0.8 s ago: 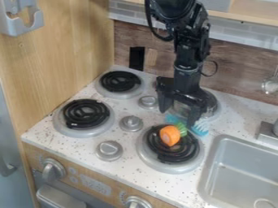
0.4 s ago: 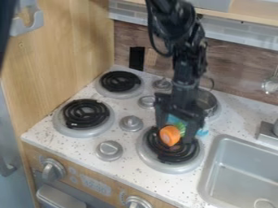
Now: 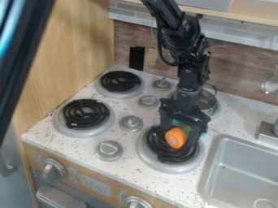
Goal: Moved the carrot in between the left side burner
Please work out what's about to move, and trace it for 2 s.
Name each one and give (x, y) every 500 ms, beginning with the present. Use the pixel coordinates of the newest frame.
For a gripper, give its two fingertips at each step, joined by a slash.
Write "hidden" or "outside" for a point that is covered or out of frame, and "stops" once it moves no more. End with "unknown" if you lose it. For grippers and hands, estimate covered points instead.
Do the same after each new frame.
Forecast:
orange toy carrot: (178, 136) (177, 136) (176, 136) (143, 101) (122, 96)
black robot gripper: (164, 135)/(190, 149) (166, 134)/(189, 145) (168, 133)/(188, 142) (135, 98)/(154, 106) (113, 96)/(132, 102)

